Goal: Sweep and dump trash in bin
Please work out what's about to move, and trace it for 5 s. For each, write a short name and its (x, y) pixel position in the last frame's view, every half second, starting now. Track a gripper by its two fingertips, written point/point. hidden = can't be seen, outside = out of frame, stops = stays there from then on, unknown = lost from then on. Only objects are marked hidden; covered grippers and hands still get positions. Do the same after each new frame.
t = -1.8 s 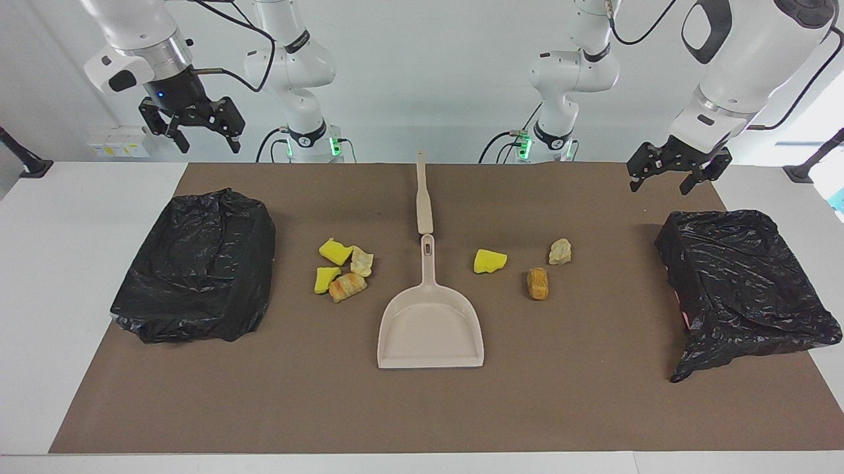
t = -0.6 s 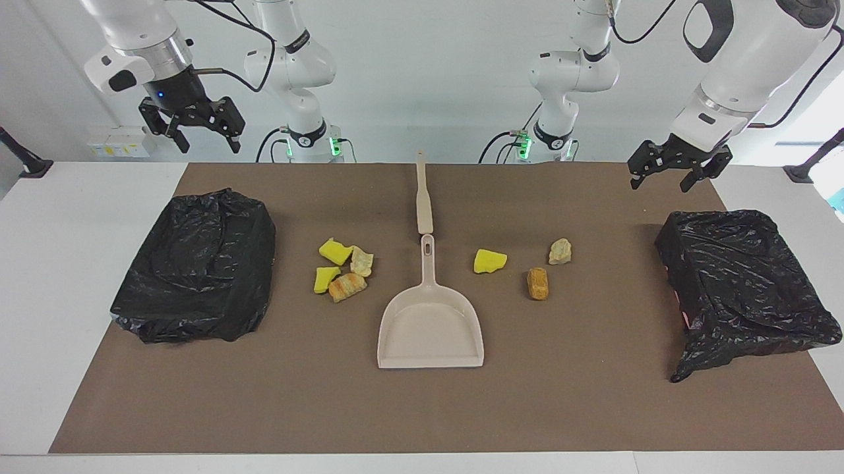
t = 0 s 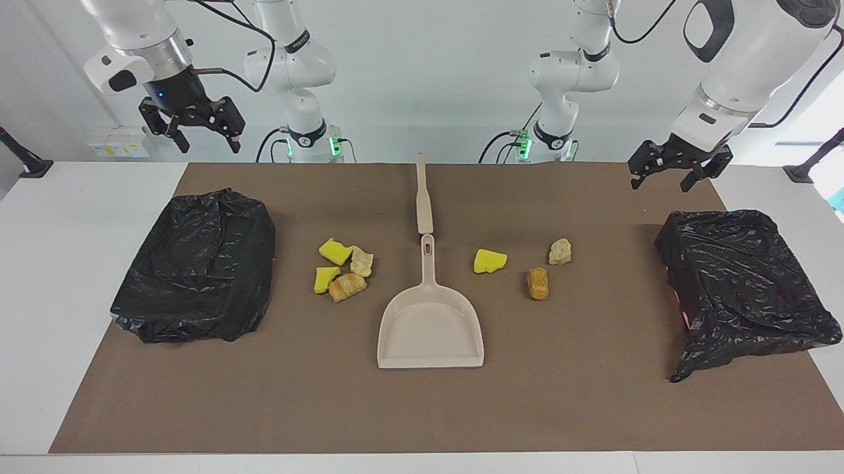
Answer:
robot's left gripper: (637, 186)/(684, 188) (638, 186)/(684, 188) (638, 186)/(684, 188) (638, 186)/(684, 188) (638, 185)/(684, 188) (632, 185)/(678, 188) (565, 188)/(610, 193) (484, 183)/(524, 188) (424, 183)/(458, 187) (408, 176)/(440, 180) (406, 180)/(437, 183)

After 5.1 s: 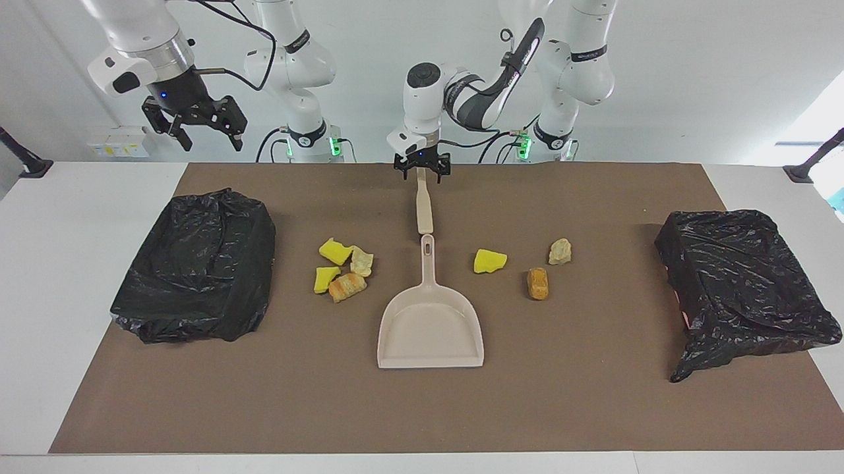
beige dustpan: (430, 321) (430, 321) (430, 321) (430, 321) (430, 321) (430, 321) (430, 321) (429, 322) (427, 317) (439, 288) (438, 279)
beige hand brush: (423, 199) (424, 199) (448, 216) (483, 234) (539, 252) (583, 254) (579, 250) (545, 249) (545, 251) (552, 252) (554, 253)
pale bread chunk: (559, 252) (559, 252) (559, 252) (559, 252) (559, 252) (559, 252) (553, 251) (526, 249) (523, 249) (529, 248) (530, 248)
robot's left gripper: (406, 180)/(436, 183) (419, 181)/(427, 181) (440, 191)/(449, 191) (492, 217)/(501, 215) (564, 232)/(573, 229) (583, 226)/(593, 224) (564, 224)/(573, 222) (529, 221)/(539, 220) (531, 223)/(541, 223) (538, 224)/(548, 223) (538, 224)/(548, 223)
robot's right gripper: (191, 148)/(238, 148) (191, 148)/(238, 148) (193, 147)/(240, 147) (267, 171)/(312, 171) (386, 217)/(425, 220) (408, 238)/(444, 238) (409, 248)/(445, 249) (408, 251)/(439, 252) (419, 256)/(432, 256) (394, 227)/(407, 222) (375, 231)/(382, 221)

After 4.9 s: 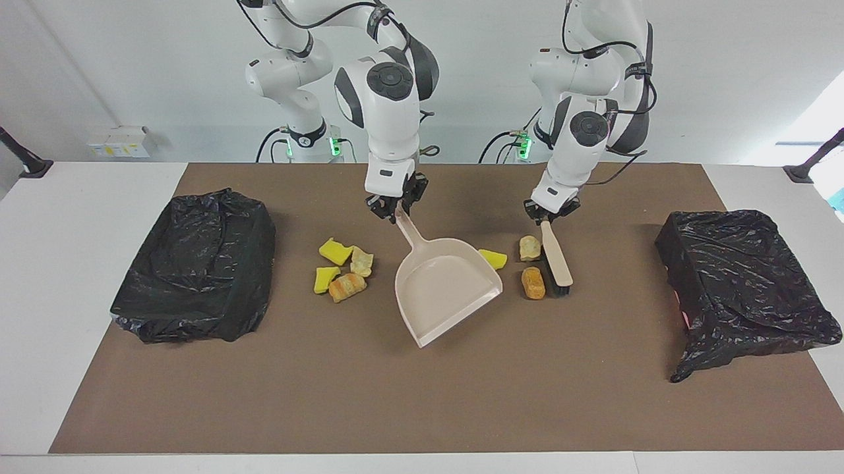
beige dustpan: (442, 282) (425, 268) (430, 258) (450, 260) (457, 264) stops
beige hand brush: (554, 253) (554, 253) (554, 253) (532, 248) (508, 242) (481, 237) (511, 260) (512, 270) (480, 254) (478, 251) (503, 258)
yellow and green sponge piece: (489, 261) (470, 249) (473, 241) (486, 244) (483, 248) (457, 246) (456, 253) (455, 256) (452, 253) (456, 255) (456, 264)
pale bread chunk: (530, 248) (530, 248) (530, 248) (515, 246) (502, 244) (498, 249) (503, 256) (499, 259) (483, 252) (477, 249) (472, 254)
golden brown bread piece: (533, 283) (533, 283) (533, 283) (518, 282) (502, 283) (488, 292) (488, 295) (486, 296) (460, 286) (446, 280) (439, 283)
robot's left gripper: (539, 224)/(548, 223) (538, 224)/(548, 223) (538, 224)/(547, 223) (518, 220)/(527, 220) (475, 208)/(484, 209) (451, 201)/(460, 202) (492, 227)/(502, 228) (516, 246)/(525, 247) (482, 220)/(491, 224) (484, 220)/(494, 223) (505, 222)/(515, 222)
robot's right gripper: (381, 226)/(390, 217) (356, 235)/(361, 225) (386, 235)/(391, 225) (397, 233)/(403, 223) stops

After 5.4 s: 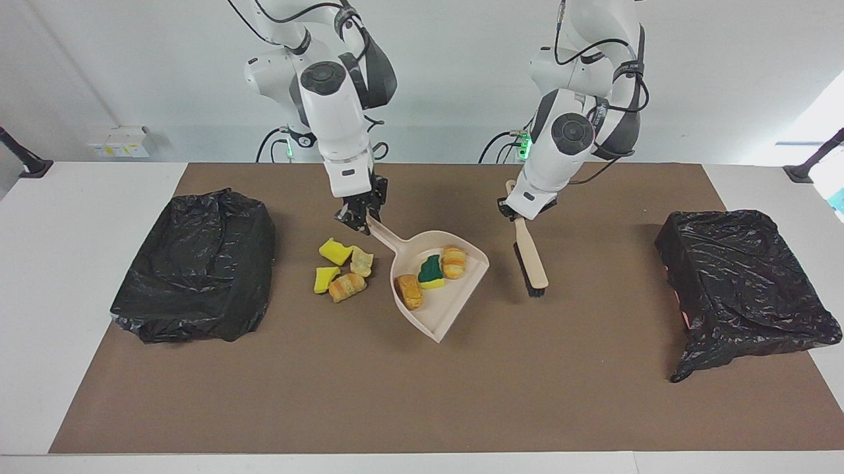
beige dustpan: (435, 276) (311, 262) (193, 238) (158, 221) (140, 219) (138, 212) (159, 205) (190, 198) (259, 211) (332, 244) (395, 289)
beige hand brush: (529, 252) (486, 224) (460, 211) (460, 212) (455, 211) (455, 211) (455, 211) (455, 211) (455, 211) (455, 211) hidden
yellow and green sponge piece: (431, 271) (309, 255) (193, 233) (164, 217) (155, 220) (161, 221) (190, 231) (194, 250) stops
pale bread chunk: (454, 262) (341, 246) (225, 225) (207, 213) (233, 221) (232, 217) (232, 217) (232, 217) hidden (232, 217) (232, 217)
golden brown bread piece: (409, 291) (279, 275) (163, 253) (169, 241) (227, 244) (235, 242) (235, 242) (235, 242) hidden (235, 242) (235, 242)
robot's left gripper: (512, 219)/(522, 218) (476, 196)/(485, 195) (449, 184)/(457, 184) (448, 186)/(459, 186) (454, 208)/(487, 205) (520, 227)/(557, 226) (594, 214)/(636, 217) (637, 200)/(681, 202) (635, 189)/(680, 191) (633, 189)/(678, 192) (625, 190)/(669, 193)
robot's right gripper: (368, 234)/(377, 224) (247, 208)/(260, 198) (120, 186)/(134, 176) (72, 174)/(83, 163) (57, 174)/(64, 161) (81, 163)/(88, 150) (97, 155)/(104, 141) (164, 124)/(176, 116) (287, 148)/(303, 146) (416, 216)/(432, 217) (464, 258)/(479, 258)

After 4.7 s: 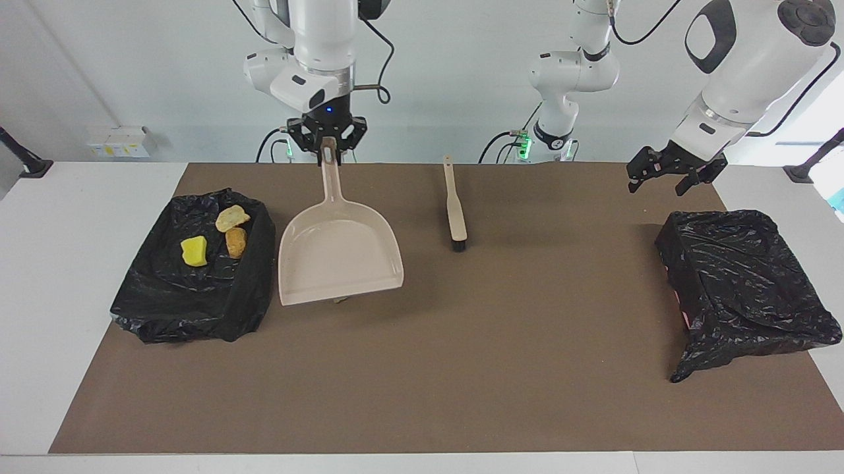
beige dustpan: (338, 249) (428, 311) (478, 347) (476, 351) stops
robot's left gripper: (632, 189)/(676, 192) (622, 190)/(667, 194) (622, 190)/(666, 193) (621, 189)/(665, 193) (622, 198)/(667, 202) (587, 218)/(631, 223) (547, 244)/(590, 250) (495, 273)/(536, 278) (463, 281)/(501, 284) (462, 289)/(491, 291) (475, 293)/(487, 293)
robot's right gripper: (447, 245)/(463, 246) (471, 267)/(485, 267) (469, 274)/(483, 274) (459, 280)/(490, 281) (438, 270)/(478, 272) (440, 201)/(479, 202) (441, 171)/(474, 169) (432, 176)/(463, 174) (442, 179)/(456, 178) (445, 177)/(454, 176) (405, 172)/(415, 173)

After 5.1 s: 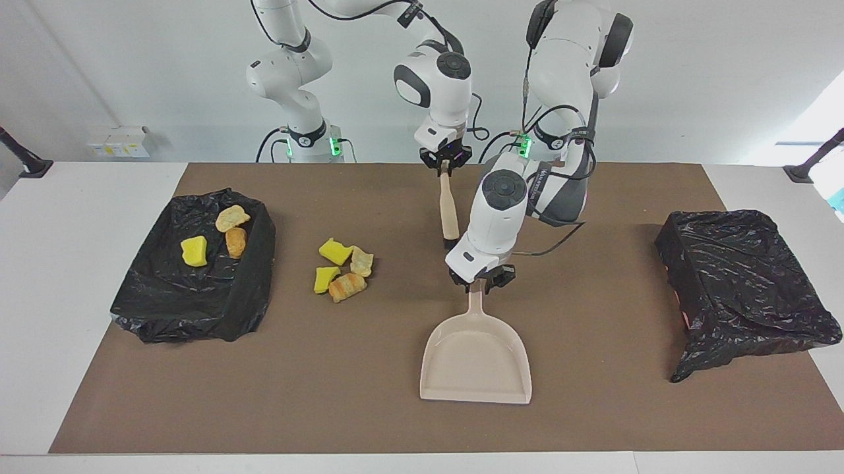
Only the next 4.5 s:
beige dustpan: (475, 354) (481, 347) (482, 320) (452, 280) (430, 257) (430, 255) (459, 269) (482, 270) (500, 266) (556, 261)
beige hand brush: (448, 209) (344, 228) (310, 246) (334, 251) (387, 246) (407, 241) (402, 213) (422, 195) (429, 189) (430, 197)
yellow sponge piece: (335, 250) (335, 250) (335, 250) (359, 244) (402, 237) (425, 236) (445, 258) (469, 258) (487, 255) (544, 249)
yellow sponge piece: (326, 279) (326, 279) (326, 279) (355, 272) (400, 263) (419, 260) (438, 285) (464, 287) (485, 283) (544, 278)
pale bread chunk: (361, 262) (361, 262) (361, 262) (381, 254) (420, 245) (440, 244) (469, 257) (491, 258) (509, 254) (563, 249)
striped croissant piece: (347, 286) (347, 286) (347, 286) (374, 283) (417, 276) (436, 273) (468, 290) (494, 292) (515, 289) (572, 286)
robot's left gripper: (478, 293)/(491, 295) (505, 275)/(517, 281) (523, 259)/(532, 268) (497, 249)/(501, 259) (481, 233)/(483, 243) (486, 237)/(488, 247) (519, 250)/(523, 260) (552, 255)/(557, 266) (594, 244)/(599, 256) (668, 241)/(675, 253)
robot's right gripper: (394, 173)/(404, 174) (324, 192)/(334, 194) (295, 211)/(305, 212) (333, 217)/(342, 217) (382, 210)/(391, 210) (403, 197)/(412, 197) (396, 173)/(406, 172) (415, 150)/(424, 149) (424, 160)/(433, 159) (423, 164)/(431, 164)

